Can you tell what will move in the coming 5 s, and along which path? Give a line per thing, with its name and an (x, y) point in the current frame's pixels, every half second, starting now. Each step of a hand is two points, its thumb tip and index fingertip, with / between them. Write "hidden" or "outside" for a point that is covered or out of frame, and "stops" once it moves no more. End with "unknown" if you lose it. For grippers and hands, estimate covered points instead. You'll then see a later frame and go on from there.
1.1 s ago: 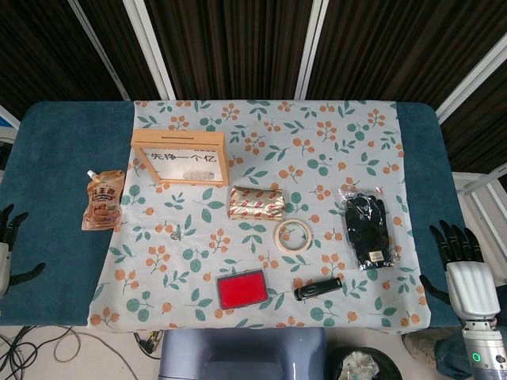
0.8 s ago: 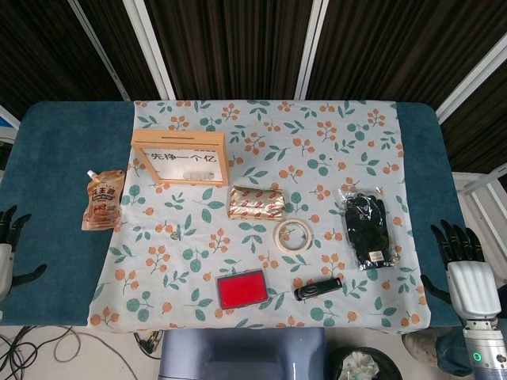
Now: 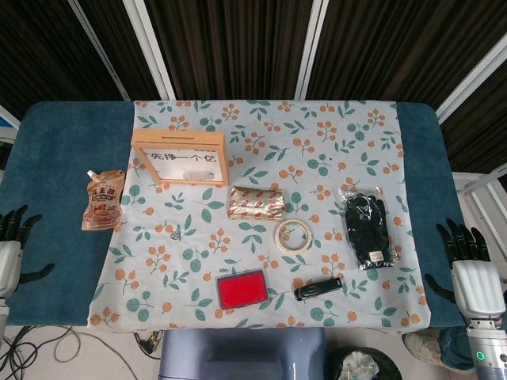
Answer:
left robot hand: (53, 265)/(41, 216) (106, 240)/(110, 195) (151, 237)/(161, 198) (166, 238)/(177, 200) (172, 238)/(183, 203) (175, 237)/(186, 205) (175, 237)/(183, 212) (176, 236)/(179, 222) (176, 234)/(177, 229) (174, 232)/(175, 229) (169, 230)/(170, 226)

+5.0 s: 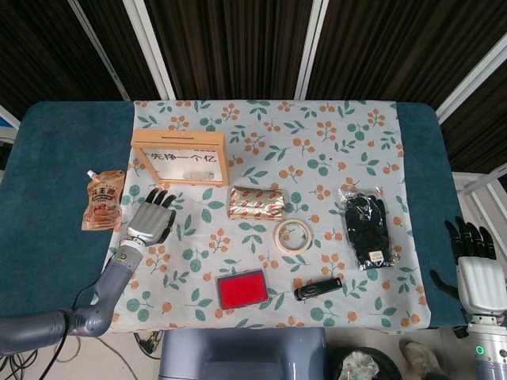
small silver coin: hidden (175, 220) (177, 181) (159, 128) (165, 131) (171, 132) (176, 134) hidden (187, 175) stops
left robot hand: (169, 230)/(170, 226) (177, 226)/(177, 222) (180, 188)/(181, 184) (163, 131)/(163, 127) (170, 132)/(170, 128) (176, 133)/(176, 129) (179, 137)/(179, 133) (178, 138)/(179, 134) (180, 138)/(182, 129) (168, 137)/(174, 114) (122, 145)/(127, 112)
right robot hand: (431, 271)/(445, 221) (434, 270)/(449, 220) (436, 269)/(452, 219) (444, 267)/(461, 217) (444, 266)/(459, 217) (445, 265)/(462, 217) (446, 264)/(464, 216) (449, 264)/(466, 215) (451, 264)/(469, 215) (450, 264)/(469, 216) (441, 266)/(458, 217)

